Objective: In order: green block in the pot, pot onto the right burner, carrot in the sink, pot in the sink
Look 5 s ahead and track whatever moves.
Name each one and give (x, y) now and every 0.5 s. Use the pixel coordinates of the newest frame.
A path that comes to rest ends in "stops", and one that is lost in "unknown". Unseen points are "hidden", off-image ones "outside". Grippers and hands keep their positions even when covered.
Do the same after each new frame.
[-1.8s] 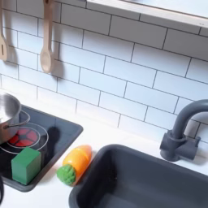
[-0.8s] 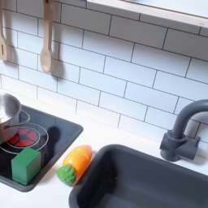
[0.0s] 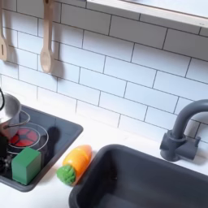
gripper: outside outside outside (4, 140) (9, 138) (15, 140) (23, 149) (24, 155) (25, 161) (27, 163) (29, 163)

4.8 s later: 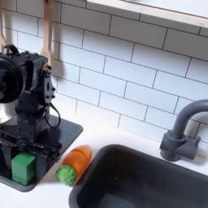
green block: (25, 168) (25, 169) (23, 156) (18, 129) (14, 102) (9, 100) (5, 99) (3, 101) (4, 114) (3, 117) (3, 117)
gripper: (28, 163) (29, 163) (30, 152) (32, 124) (19, 95) (14, 90) (6, 89) (6, 91) (3, 94) outside outside

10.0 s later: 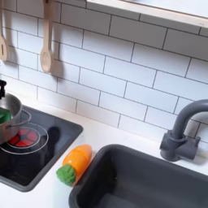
green block: (3, 117) (3, 117) (3, 117) (3, 117) (3, 116) hidden hidden (3, 114) (5, 115) (16, 125) (19, 126)
steel pot: (5, 118) (5, 118) (5, 118) (4, 117) (3, 113) (1, 101) (1, 107) (5, 121) (6, 123) (13, 129) (16, 131)
gripper: outside outside outside outside outside outside outside (1, 108) (3, 111) (10, 125) (11, 127)

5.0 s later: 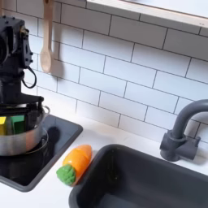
green block: (19, 126) (25, 130) (28, 135) (35, 138) (39, 139) stops
steel pot: (16, 131) (19, 135) (23, 139) (28, 142) (31, 142) stops
yellow pentagonal block: (1, 126) (4, 130) (7, 135) (12, 139) stops
gripper: (11, 127) (16, 130) (19, 135) (26, 140) (28, 135) (30, 121) (41, 123) (54, 129) (66, 141) (69, 150) (67, 157)

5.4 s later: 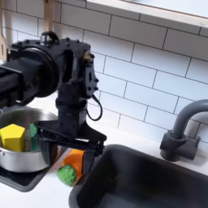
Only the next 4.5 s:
green block: (38, 137) (34, 134) (32, 132) stops
steel pot: (29, 140) (26, 138) (25, 136) stops
yellow pentagonal block: (12, 139) (10, 137) (8, 136) stops
toy carrot: (75, 165) (75, 165) (75, 165) (75, 165) (75, 162) (76, 159) (73, 156) stops
gripper: (68, 158) (71, 154) (70, 157) (72, 161) (73, 159) (74, 157) (71, 150) (73, 137) (75, 141) (78, 146)

